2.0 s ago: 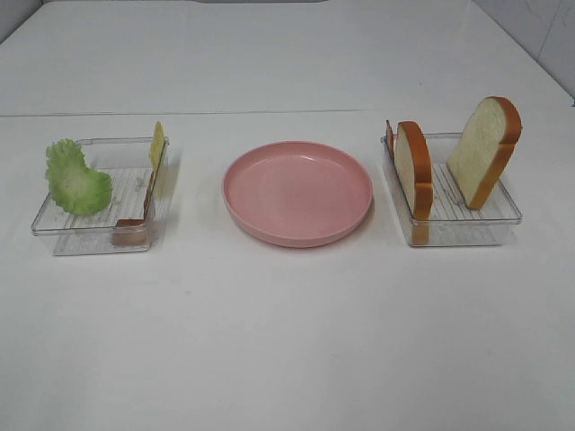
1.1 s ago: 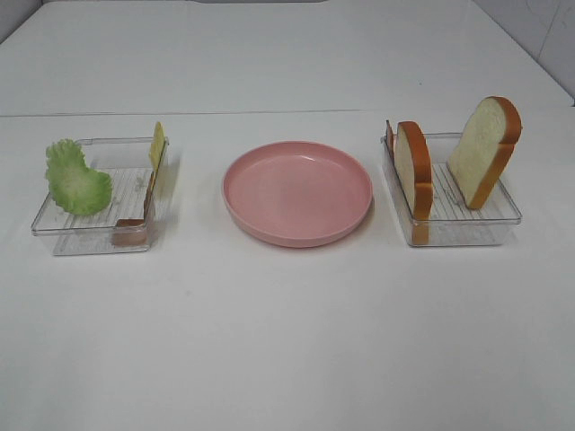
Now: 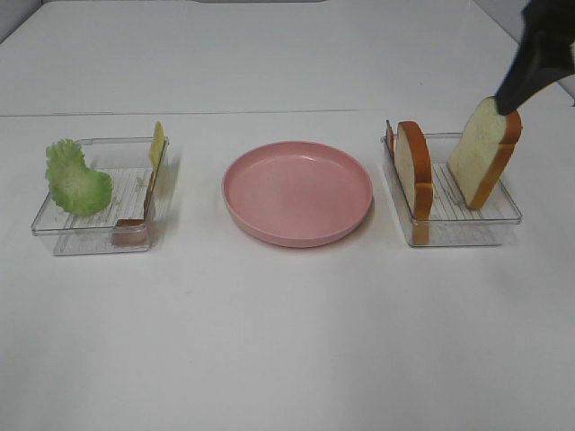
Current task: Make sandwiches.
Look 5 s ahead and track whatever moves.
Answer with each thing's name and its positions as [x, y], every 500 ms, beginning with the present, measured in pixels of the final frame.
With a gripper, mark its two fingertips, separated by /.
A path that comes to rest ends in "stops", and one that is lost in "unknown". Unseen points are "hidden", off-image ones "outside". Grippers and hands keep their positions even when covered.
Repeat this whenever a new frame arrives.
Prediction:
white bread slice: [413, 180] [413, 180] [413, 180] [415, 176] [423, 161] [432, 145] [411, 127] [295, 114] [277, 161] [281, 176] [293, 186]
right gripper: [501, 114]/[573, 121] [379, 135]/[463, 139] [371, 150]/[443, 145] [377, 181]/[439, 174] [396, 161]/[447, 153] [416, 141]/[455, 133] [404, 119]/[434, 114] [293, 107]/[321, 113] [276, 152]/[303, 161] [277, 167]/[307, 179] [275, 173]/[327, 198]

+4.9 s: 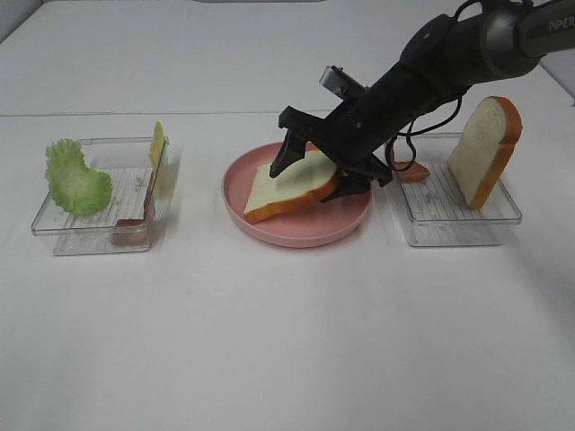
white bread slice: [293, 187] [294, 185] [301, 197] stops
right gripper: [272, 176]/[323, 201] [288, 163]/[343, 184] [338, 116]/[403, 124] [462, 98]/[499, 105] [561, 84]/[573, 90] outside outside outside outside outside outside

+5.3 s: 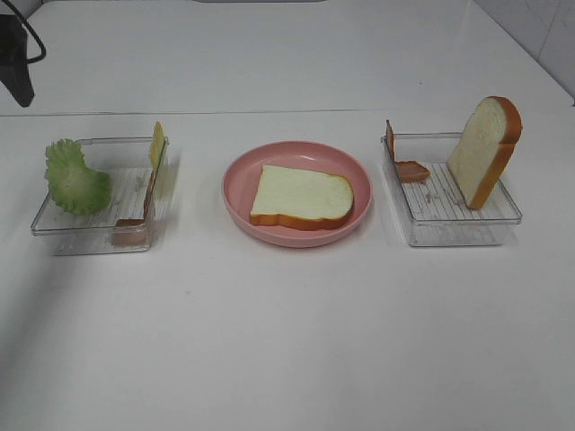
green lettuce leaf: [76, 180] [76, 180] [76, 180] [76, 180] [76, 177] [104, 155] [177, 108] [250, 61] [312, 124] [346, 178] [329, 185]
left gripper: [0, 106]/[26, 107] [14, 139]/[65, 141] [31, 167]/[86, 170] [43, 167]/[66, 169] [46, 164]/[61, 166] [79, 140]/[87, 142] [155, 91]/[163, 94] [231, 43]/[239, 46] [298, 108]/[306, 111] [327, 162]/[336, 165] [302, 173]/[310, 175]

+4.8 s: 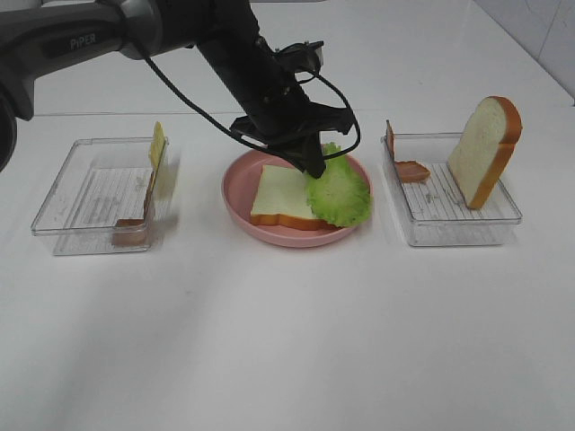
green lettuce leaf: [337, 187] [316, 183] [305, 182] [299, 187] stops
left gripper: [310, 174]/[318, 177] [290, 171]/[298, 173] [279, 170]/[287, 172] [241, 152]/[299, 168] [197, 87]/[279, 102] [110, 124]/[197, 134] [80, 175]/[165, 184] [96, 200]/[164, 208] [109, 201]/[157, 207] [118, 198]/[155, 202] [131, 191]/[147, 193]

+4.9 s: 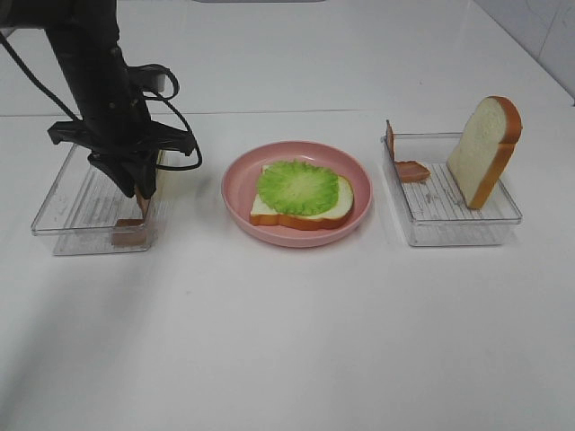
brown bacon strip: [136, 215] [141, 188] [191, 130] [289, 112] [334, 140] [347, 167] [324, 174] [306, 184] [301, 189] stops
left gripper: [130, 197]/[146, 198] [136, 168]/[147, 171] [183, 108]/[191, 111] [274, 89]/[282, 93] [316, 122]/[325, 126] [327, 152]/[335, 155] [298, 156]/[306, 159] [262, 159]/[288, 165] [223, 133]/[284, 147] outside outside

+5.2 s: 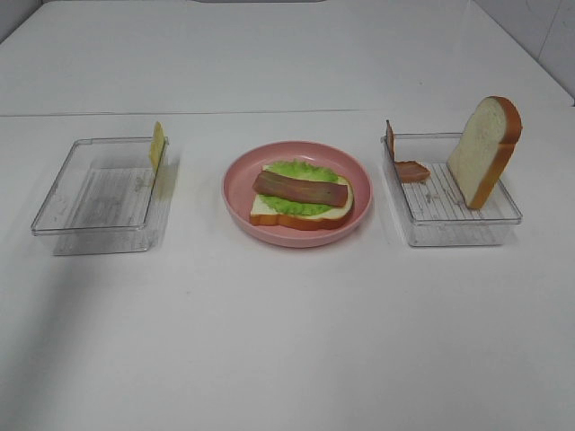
right gripper: outside outside outside outside outside outside outside outside [411, 48]/[484, 49] [364, 104]/[425, 107] [353, 127]/[411, 130]

